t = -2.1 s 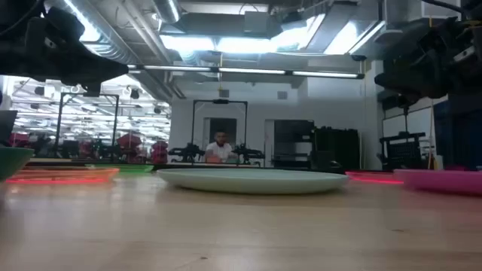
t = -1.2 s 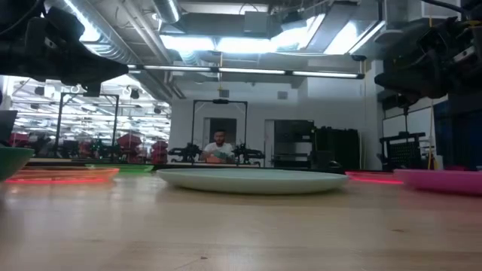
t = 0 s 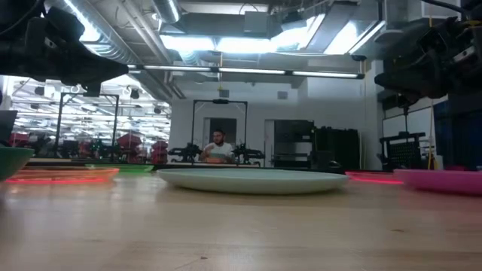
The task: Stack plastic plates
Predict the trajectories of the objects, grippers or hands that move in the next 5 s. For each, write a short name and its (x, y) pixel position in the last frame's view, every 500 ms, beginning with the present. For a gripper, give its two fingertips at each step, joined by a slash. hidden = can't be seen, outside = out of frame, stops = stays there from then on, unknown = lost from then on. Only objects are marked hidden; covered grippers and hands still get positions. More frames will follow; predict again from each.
robot's left gripper: (127, 71)/(127, 70) (127, 71)/(127, 71) (127, 71)/(127, 70) (130, 60)/(130, 60) (132, 63)/(132, 63) (132, 59)/(132, 59) (131, 50)/(131, 50) (131, 49)/(131, 49) (131, 51)/(131, 51) (132, 58)/(132, 58) (132, 58)/(132, 58)
robot's right gripper: (378, 81)/(377, 82) (378, 81)/(377, 82) (376, 80)/(375, 81) (370, 84)/(369, 85) (357, 87)/(356, 88) (323, 97)/(323, 97) (262, 101)/(262, 102) (200, 87)/(200, 88) (128, 69)/(131, 75) (62, 97)/(90, 118) (19, 126)/(56, 152)

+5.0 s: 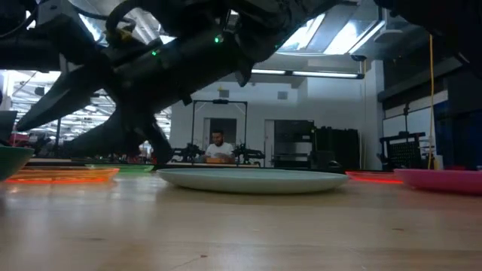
dark green plate: (9, 163) (9, 163) (10, 163) (12, 164) (19, 166) (19, 166) (19, 166) (23, 166) (45, 165) (46, 168) (63, 148)
robot's right gripper: (19, 126)/(56, 152) (13, 132)/(53, 157) (29, 151)/(68, 171) (33, 148)/(70, 166) (50, 134)/(86, 147) (34, 141)/(73, 156) (33, 146)/(73, 161) (49, 155)/(70, 163) (69, 161)/(71, 161) (73, 153)/(74, 153) (106, 119)/(106, 119)

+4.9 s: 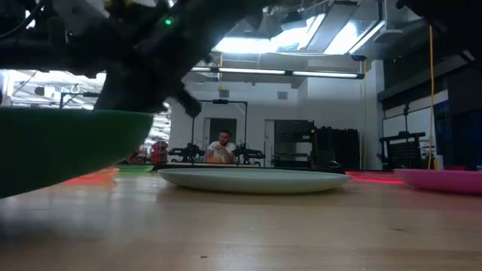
pale white plate: (253, 181) (254, 181) (257, 180) (262, 180) stops
dark green plate: (57, 149) (92, 148) (152, 147) (232, 135) (265, 153) (269, 162) stops
robot's left gripper: (132, 57)/(132, 57) (132, 58)/(132, 57) (132, 59)/(132, 59) (132, 59)/(132, 59) (132, 59)/(132, 59) (132, 61)/(132, 61) (131, 50)/(131, 50) (132, 68)/(132, 65) stops
robot's right gripper: (96, 125)/(96, 125) (163, 118)/(163, 118) (220, 97)/(220, 97) (267, 97)/(267, 97) (295, 130)/(295, 130) (301, 150)/(302, 150) (297, 144)/(307, 145) (323, 141)/(329, 140) (378, 154)/(387, 154) (416, 165)/(429, 163) (426, 190)/(434, 187)

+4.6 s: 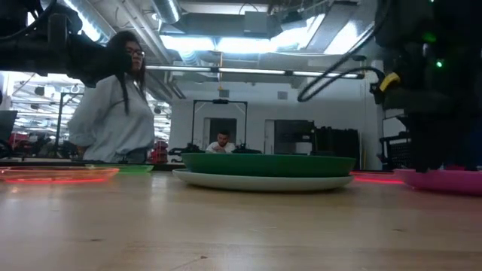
opaque magenta plate: (447, 181) (439, 178) (430, 175) (402, 163) (344, 138) (290, 106) (274, 123) (271, 143) hidden hidden hidden
robot's left gripper: (133, 65)/(131, 60) (133, 65)/(131, 61) (133, 65)/(132, 61) (133, 66)/(132, 61) (133, 66)/(132, 61) (133, 66)/(132, 61) (133, 66)/(131, 61) (133, 65)/(131, 61) (133, 65)/(131, 61) (131, 60)/(128, 54) (134, 51)/(127, 43)
robot's right gripper: (422, 173)/(435, 171) (430, 190)/(435, 188) (434, 188)/(435, 187) (400, 161)/(400, 161) (357, 134)/(357, 134) (299, 87)/(299, 87) (283, 137)/(283, 137) (282, 150)/(282, 150) (284, 150)/(281, 149) (291, 112)/(287, 118) (370, 97)/(359, 114)

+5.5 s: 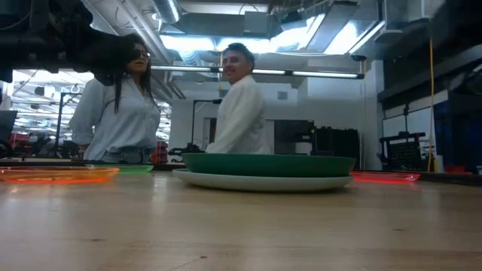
peach plate: hidden hidden hidden hidden (465, 183) (395, 162) (324, 143) (267, 132) (272, 152) hidden hidden
robot's left gripper: (141, 54)/(136, 47) (141, 54)/(136, 47) (141, 55)/(136, 47) (141, 55)/(136, 47) (141, 55)/(136, 47) (142, 56)/(137, 48) (143, 57)/(138, 49) (143, 59)/(139, 51) (143, 61)/(139, 53) stops
robot's right gripper: outside outside outside outside outside (391, 118)/(391, 118) (308, 111)/(308, 111) (288, 130)/(288, 130) (290, 148)/(292, 149) (318, 141)/(324, 138) (343, 165)/(352, 159)

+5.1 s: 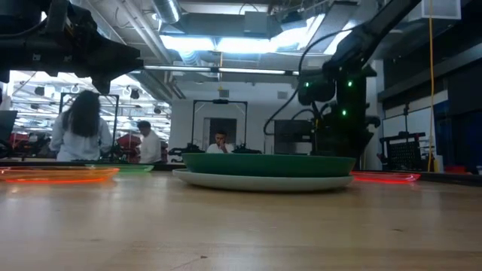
translucent neon pink plate: (382, 177) (384, 177) (363, 171) (335, 163) (307, 155) (273, 140) (263, 146) hidden hidden hidden hidden
robot's left gripper: (144, 64)/(141, 56) (144, 64)/(141, 57) (144, 65)/(142, 58) (144, 66)/(142, 59) (144, 66)/(142, 59) (144, 66)/(141, 58) (144, 65)/(141, 57) (143, 64)/(140, 57) (152, 68)/(149, 61) (140, 95)/(136, 90) (85, 139)/(76, 137)
robot's right gripper: (346, 170)/(355, 163) (354, 178)/(359, 173) (348, 176)/(349, 176) (333, 168)/(333, 168) (307, 148)/(307, 148) (284, 129)/(284, 129) (286, 135)/(286, 135) (275, 138)/(271, 135) (297, 123)/(291, 122) (295, 59)/(291, 66) (295, 57)/(291, 64)

